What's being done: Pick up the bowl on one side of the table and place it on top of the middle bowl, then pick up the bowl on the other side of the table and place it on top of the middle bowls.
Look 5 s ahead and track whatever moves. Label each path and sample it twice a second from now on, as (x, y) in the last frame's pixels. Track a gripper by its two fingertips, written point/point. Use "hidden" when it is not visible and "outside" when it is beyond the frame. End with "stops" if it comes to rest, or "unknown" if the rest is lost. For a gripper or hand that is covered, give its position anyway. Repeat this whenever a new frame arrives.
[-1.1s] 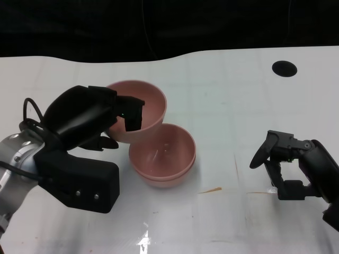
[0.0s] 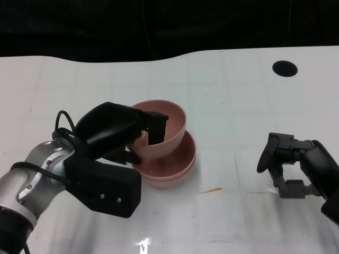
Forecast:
pink bowl: (155, 129) (164, 132) (168, 138) (168, 138) (167, 139) (165, 140) (165, 140) (168, 141) (164, 149) (162, 151) (162, 151)
left gripper: (140, 161)/(154, 143) (147, 164)/(162, 147) (151, 170)/(166, 153) (151, 170)/(166, 153) (150, 171)/(165, 154) (149, 172)/(165, 155) (151, 173)/(167, 157) (158, 174)/(176, 157) (159, 181)/(169, 153) (163, 184)/(174, 150) (166, 180)/(181, 135)

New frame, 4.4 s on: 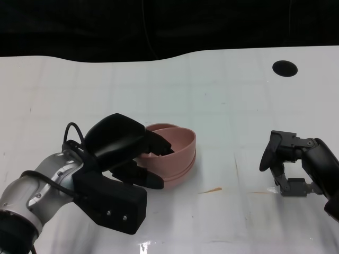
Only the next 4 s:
left gripper: (162, 185)/(172, 153) (166, 180)/(180, 138) (169, 176)/(188, 123) (157, 153)/(171, 100) (105, 164)/(133, 88) (96, 180)/(117, 133) (87, 197)/(100, 178) (87, 198)/(95, 184) (85, 209)/(92, 199)
right gripper: (261, 170)/(281, 192) (261, 170)/(282, 192) (262, 170)/(283, 192) (266, 169)/(286, 191) (266, 169)/(286, 191) (267, 169)/(287, 191) stops

